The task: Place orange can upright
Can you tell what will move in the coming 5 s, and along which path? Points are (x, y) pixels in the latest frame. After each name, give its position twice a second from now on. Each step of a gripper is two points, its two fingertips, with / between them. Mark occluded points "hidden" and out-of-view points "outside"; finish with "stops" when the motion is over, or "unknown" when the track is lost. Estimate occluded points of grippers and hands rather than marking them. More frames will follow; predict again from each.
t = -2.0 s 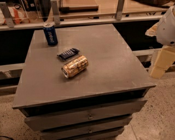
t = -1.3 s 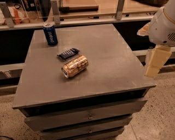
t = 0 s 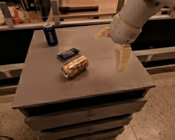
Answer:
orange can: (75, 66) (75, 66) (75, 66) (75, 66) (75, 66) (75, 66) (75, 66) (75, 66) (76, 62) (77, 56) (78, 49)
robot gripper: (121, 71)/(96, 37) (111, 73)/(84, 40) (103, 77)/(74, 44) (95, 78)/(67, 46) (88, 79)/(60, 49) (84, 80)/(56, 52) (87, 81)/(59, 55) (83, 77)/(66, 60) (81, 71)/(70, 57) (81, 64)/(72, 50) (81, 58)/(74, 44)

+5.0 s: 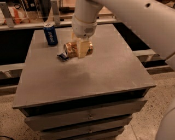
orange can: (78, 49) (88, 45) (93, 42) (95, 45) (98, 47) (100, 49) (100, 52) (100, 54) (100, 56) (99, 57) (100, 57)
robot gripper: (81, 58)/(74, 44) (87, 53)/(84, 41) (89, 49)/(88, 39) (91, 51)/(91, 40) (93, 52)/(94, 42) (94, 54)/(97, 45) (95, 57)/(98, 48) (94, 59)/(98, 50) (94, 60)/(98, 51) (93, 61)/(97, 52) (93, 62)/(97, 53)

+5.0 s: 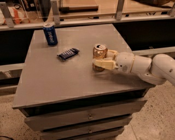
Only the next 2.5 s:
robot gripper: (93, 62)/(97, 53) (93, 64)/(98, 51) (93, 69)/(101, 46) (99, 70)/(107, 45) (106, 71)/(113, 44) (110, 71)/(118, 43)

